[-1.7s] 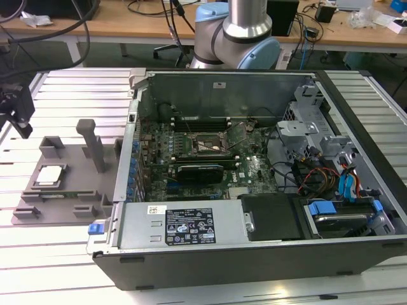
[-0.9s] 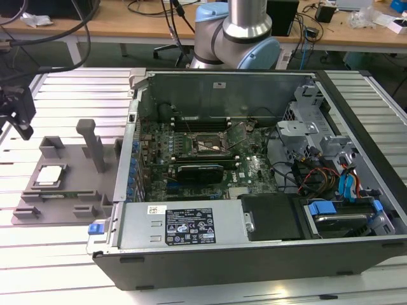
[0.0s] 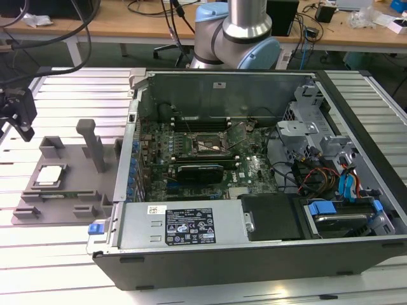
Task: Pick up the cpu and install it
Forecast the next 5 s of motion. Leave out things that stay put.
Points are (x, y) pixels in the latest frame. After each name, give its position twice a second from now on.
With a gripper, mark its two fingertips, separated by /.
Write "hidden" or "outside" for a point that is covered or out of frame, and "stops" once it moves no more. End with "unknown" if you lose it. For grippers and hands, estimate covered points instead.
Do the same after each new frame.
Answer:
gripper: (31, 142)/(2, 141) (32, 143)/(3, 143) (33, 144)/(3, 143) (33, 145)/(4, 145) (34, 146)/(5, 146) (35, 147)/(6, 147) (35, 148)/(6, 147) (36, 149)/(7, 148) stops

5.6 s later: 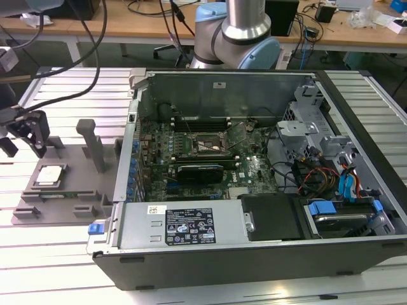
gripper: (43, 158)/(16, 157) (47, 160)/(20, 160) (49, 162)/(22, 162) (50, 163)/(23, 164) (50, 164)/(23, 165) (51, 165)/(24, 165) (51, 165)/(25, 166) (52, 166)/(25, 166) stops

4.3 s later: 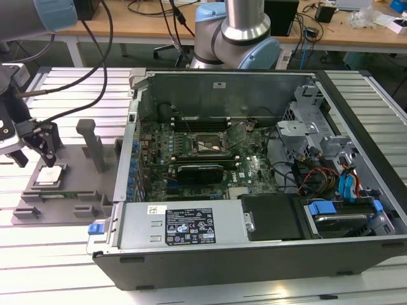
gripper: (53, 167)/(26, 167) (53, 168)/(27, 168) (54, 169)/(28, 169) (54, 169)/(28, 170) (55, 170)/(29, 170) (55, 171)/(30, 172) (56, 173)/(31, 173) (57, 173)/(31, 174) (57, 174)/(32, 175) (58, 175)/(33, 176) (60, 177)/(34, 177)

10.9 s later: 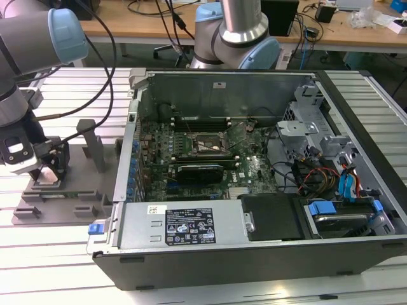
silver square CPU: (49, 175) (44, 170) (41, 166) (37, 162) (34, 157) (31, 154) (28, 151) (25, 147) (22, 143) (18, 138) (15, 134)
gripper: (61, 180)/(40, 180) (58, 175)/(36, 175) (55, 170)/(32, 171) (53, 166)/(29, 167) (50, 163)/(26, 163) (48, 159)/(24, 160) (46, 156)/(22, 156) (44, 153)/(19, 153) (42, 149)/(16, 149) (39, 144)/(13, 145) (36, 140)/(9, 140)

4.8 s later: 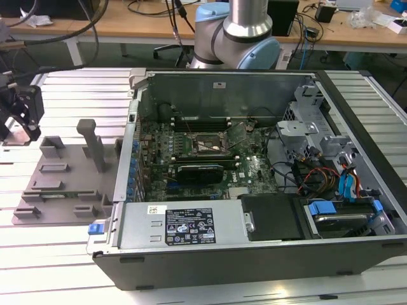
silver square CPU: (17, 136) (13, 131) (10, 126) (6, 122) (2, 114) (0, 111) (3, 111) (12, 111) (22, 111) (33, 111) (44, 111)
gripper: (37, 141)/(11, 141) (35, 137)/(7, 137) (32, 132)/(4, 132) (29, 128)/(1, 128) (25, 122)/outside (24, 119)/outside (26, 119)/outside (36, 119)/(6, 119) (45, 119)/(16, 119) (56, 119)/(27, 119) (68, 118)/(39, 118)

